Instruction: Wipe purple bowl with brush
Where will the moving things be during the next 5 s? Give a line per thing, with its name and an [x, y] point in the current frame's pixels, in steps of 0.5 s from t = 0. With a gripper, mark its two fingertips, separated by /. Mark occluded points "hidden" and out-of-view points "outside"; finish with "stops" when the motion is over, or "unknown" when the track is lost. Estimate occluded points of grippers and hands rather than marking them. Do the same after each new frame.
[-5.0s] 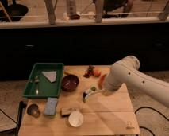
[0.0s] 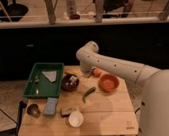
white dish brush: [79, 78] [78, 78] [77, 78] [76, 77] [75, 77] [74, 77] [73, 77] [73, 78] [77, 78] [76, 75] [71, 76]
robot's right gripper: [85, 77]/[84, 76] [85, 77]/[84, 76] [84, 77]/[84, 77] [84, 77]/[83, 77] [84, 77]/[83, 77] [83, 77]/[83, 76] [79, 75]/[78, 75] [77, 77]/[77, 76] [83, 76]/[83, 76] [82, 73]/[82, 72] [77, 73]/[77, 72]

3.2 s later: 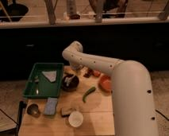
white dish brush: [72, 77] [75, 78] [77, 76] [74, 75] [73, 76] [77, 75] [76, 75] [74, 76] [76, 78] [77, 76] [73, 76]
robot's right gripper: [78, 76]/[77, 75] [80, 78]/[79, 77] [83, 75]/[83, 74] [79, 72]/[79, 71] [77, 74]/[77, 73] [83, 75]/[83, 74] [83, 70]/[82, 70] [77, 74]/[76, 73] [82, 75]/[81, 74] [83, 71]/[82, 71] [77, 73]/[77, 72]

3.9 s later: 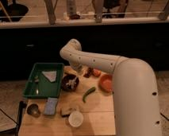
white dish brush: [75, 79] [78, 76] [72, 75] [73, 79] [78, 76] [75, 75] [72, 77] [78, 76] [74, 75] [74, 74] [75, 74]
robot's right gripper: [80, 76]/[80, 75] [83, 72]/[83, 72] [77, 72]/[77, 71] [78, 75]/[77, 75] [85, 72]/[84, 72] [79, 71]/[78, 71] [77, 74]/[76, 73] [85, 73]/[84, 72] [81, 71]/[80, 70] [77, 74]/[77, 74] [83, 73]/[82, 73]

